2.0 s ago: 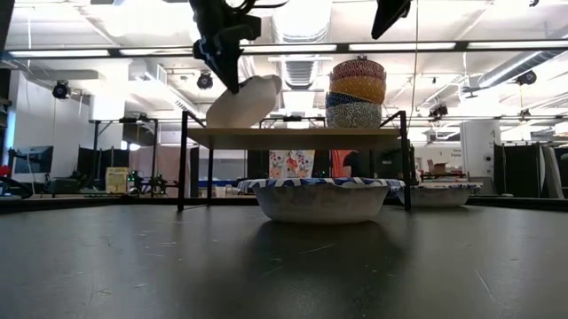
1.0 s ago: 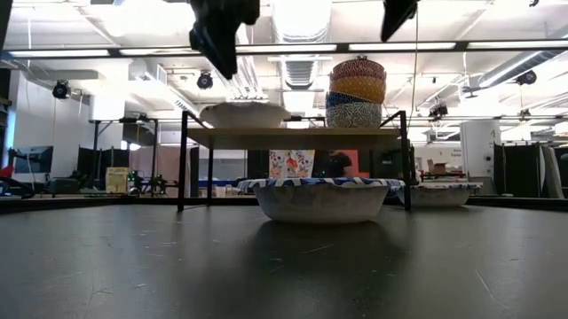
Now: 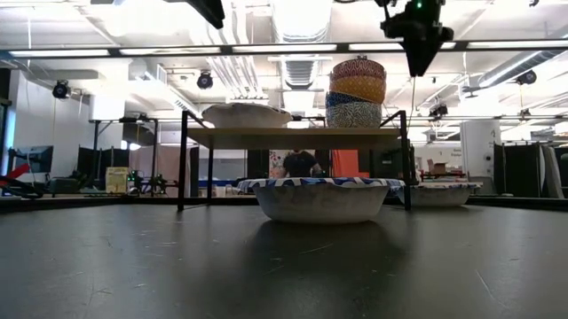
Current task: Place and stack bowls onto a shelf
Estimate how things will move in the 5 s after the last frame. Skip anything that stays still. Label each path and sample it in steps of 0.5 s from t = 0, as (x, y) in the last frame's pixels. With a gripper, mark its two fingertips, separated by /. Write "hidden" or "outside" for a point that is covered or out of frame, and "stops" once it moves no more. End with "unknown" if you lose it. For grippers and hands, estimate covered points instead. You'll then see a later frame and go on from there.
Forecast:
robot's left gripper: (220, 29)/(221, 22) (189, 28)/(191, 23) (168, 17)/(171, 12) (151, 35)/(154, 32) stops
robot's right gripper: (416, 77)/(421, 76) (435, 106)/(442, 103) (448, 128)/(455, 126) (439, 126)/(447, 124) (416, 134)/(424, 135) (434, 165)/(443, 166) (425, 173)/(434, 173) (423, 183)/(431, 183) (432, 190)/(439, 189) stops

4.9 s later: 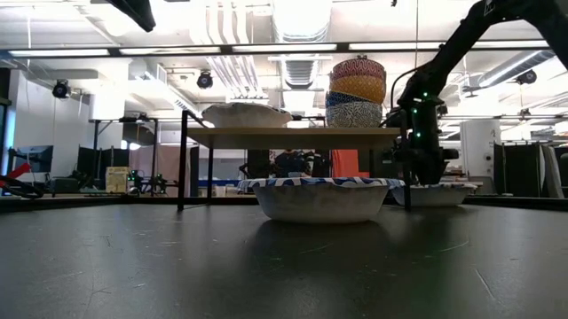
white paper bowl with blue patterned rim: (430, 194) (415, 194) (419, 186) (398, 150) (376, 115) (355, 79) (313, 45) (280, 16) (269, 6) (268, 4) (266, 2)
robot's left gripper: (151, 32)/(155, 28) (151, 32)/(155, 28) (151, 32)/(155, 28) (151, 32)/(155, 28) (151, 32)/(155, 28) (160, 28)/(165, 23) outside outside outside outside outside
robot's right gripper: (432, 191)/(438, 190) (433, 191)/(434, 191) (441, 172)/(441, 172) (432, 132)/(432, 132) (418, 99)/(418, 99) (381, 71)/(381, 71) (338, 46)/(338, 46) (305, 9)/(305, 9) outside outside outside

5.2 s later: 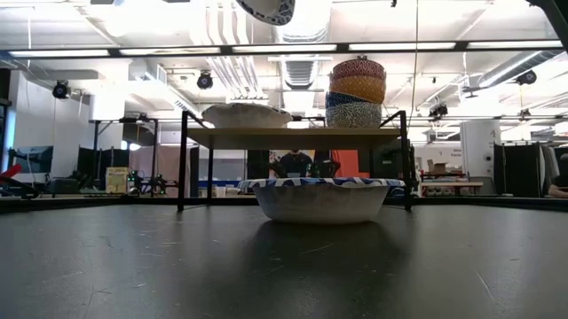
white paper bowl with blue patterned rim: (248, 119) (248, 119) (248, 119) (248, 119) (248, 119) (253, 117) (260, 115) (265, 113) (266, 112) (264, 116) (261, 119)
white paper bowl with blue patterned rim: (264, 1) (265, 3) (265, 20) (265, 35) (251, 67) (251, 84) (256, 97) (260, 106) (263, 109) (261, 113) (259, 116)
robot's left gripper: outside outside (234, 11)/(234, 11) (233, 23)/(233, 23) (225, 60)/(225, 60) (221, 88)/(221, 88) (215, 98)/(219, 96) (221, 93)/(229, 85) (226, 101)/(226, 101) (230, 93)/(231, 93) (230, 108)/(230, 108)
robot's right gripper: outside outside/(295, 1) (301, 15)/(308, 19) (316, 33)/(323, 37) (330, 38)/(338, 42) (341, 35)/(350, 42) stops

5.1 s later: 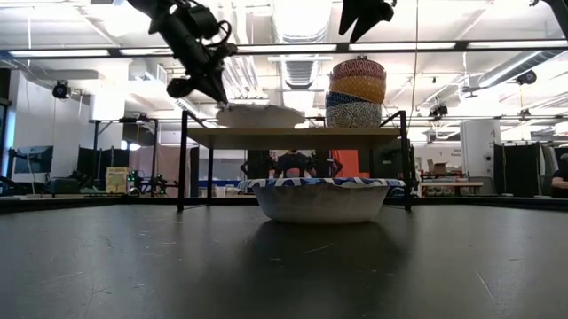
white paper bowl with blue patterned rim: (259, 117) (265, 92) (266, 84) (262, 101) (258, 115) stops
robot's left gripper: (227, 106)/(227, 106) (234, 71)/(234, 71) (241, 56)/(241, 56) (231, 83)/(232, 82) (223, 85)/(232, 79) (238, 64)/(244, 53) (241, 27)/(247, 12) (222, 86)/(217, 76) (233, 107)/(216, 99) (262, 163)/(241, 165) (280, 189)/(270, 195)
robot's right gripper: (343, 36)/(352, 43) (343, 36)/(352, 43) (343, 36)/(352, 43) (343, 36)/(352, 43) (344, 37)/(353, 44) (345, 21)/(351, 31) outside outside outside/(478, 16) stops

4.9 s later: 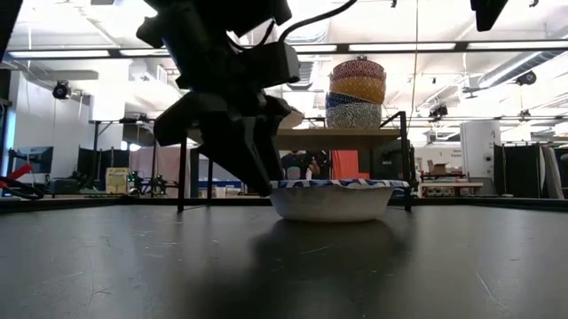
white paper bowl with blue patterned rim: (331, 199) (320, 191) (298, 156) (275, 121) (253, 86) (254, 95) (258, 108) stops
robot's left gripper: (281, 188)/(269, 195) (276, 190)/(276, 190) (275, 85)/(275, 85) (250, 1)/(250, 1) (241, 76)/(241, 76) (241, 80)/(242, 81) (240, 58)/(243, 60) (231, 55)/(234, 53) (228, 11)/outside outside outside
robot's right gripper: outside/(481, 16) outside/(473, 16) outside/(477, 14) outside/(478, 14) outside/(481, 12) outside/(485, 11) outside outside outside outside outside

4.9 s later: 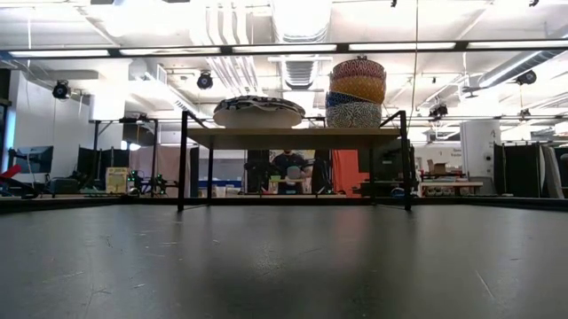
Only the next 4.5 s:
white paper bowl: hidden hidden hidden (442, 41) (300, 3) (288, 4) (276, 4) (264, 7) (257, 20) (254, 46)
robot's left gripper: outside outside outside outside outside outside outside outside outside (250, 11)/(250, 11)

